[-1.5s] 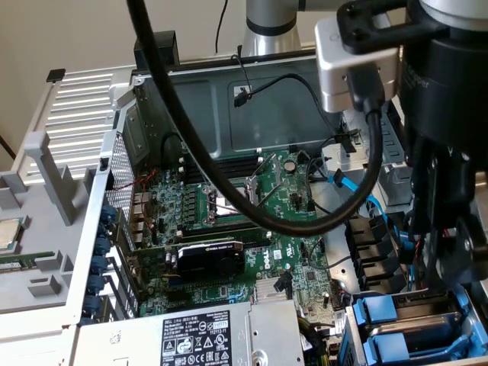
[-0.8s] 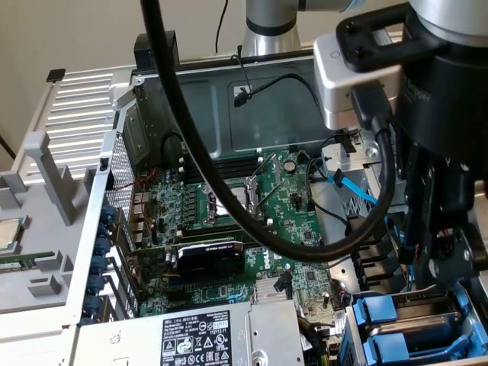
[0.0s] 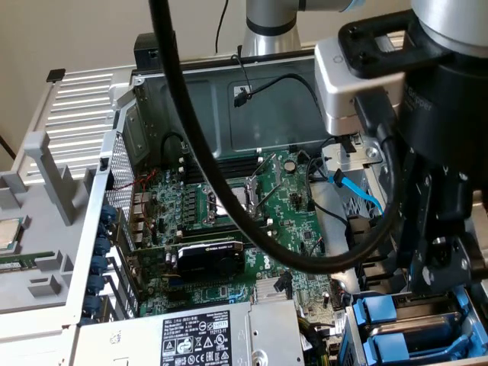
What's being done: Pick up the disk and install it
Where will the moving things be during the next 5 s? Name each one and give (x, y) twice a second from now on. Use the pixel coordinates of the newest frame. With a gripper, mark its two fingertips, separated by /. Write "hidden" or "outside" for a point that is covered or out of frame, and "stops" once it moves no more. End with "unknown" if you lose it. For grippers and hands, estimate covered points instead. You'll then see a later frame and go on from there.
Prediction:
black two-finger gripper: (401, 264)/(416, 294) (409, 265)/(425, 295) (417, 266)/(434, 297) (423, 267)/(441, 299) (424, 267)/(444, 301) (425, 267)/(446, 303) (426, 267)/(446, 306) (426, 268)/(446, 308) stops

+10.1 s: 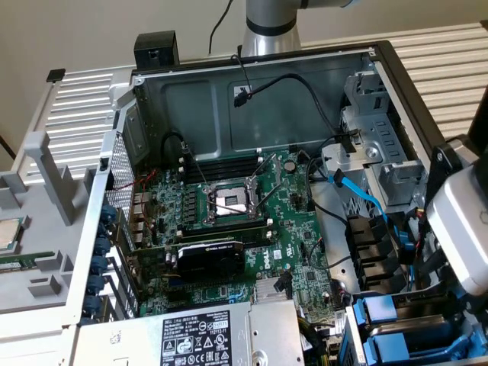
black two-finger gripper: (421, 268)/(444, 313) (423, 271)/(448, 316) (422, 271)/(448, 317) (421, 268)/(445, 316) (422, 268)/(446, 316) (422, 268)/(446, 315) (422, 268)/(445, 314) (423, 274)/(444, 311) (424, 278)/(444, 309) stops

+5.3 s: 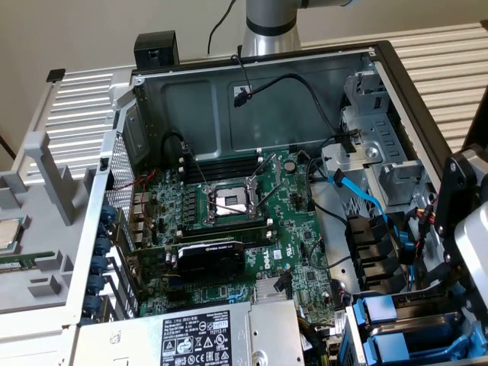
black two-finger gripper: (424, 278)/(441, 303) (427, 280)/(437, 297) (425, 278)/(435, 295) (423, 272)/(434, 288) (422, 266)/(433, 281) (422, 263)/(432, 278) (424, 268)/(433, 282) (426, 272)/(435, 286) (427, 275)/(437, 289) stops

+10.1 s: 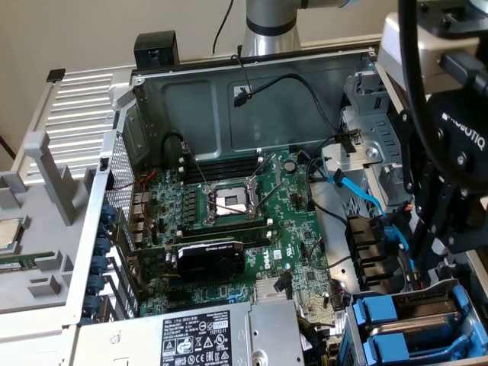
black two-finger gripper: (412, 257)/(421, 270) (411, 257)/(420, 270) (410, 258)/(419, 271) (407, 258)/(417, 271) (406, 258)/(416, 272) (406, 259)/(416, 273) (407, 260)/(417, 274) (408, 261)/(418, 275) (409, 264)/(419, 279) (411, 268)/(420, 282) (412, 272)/(421, 286)

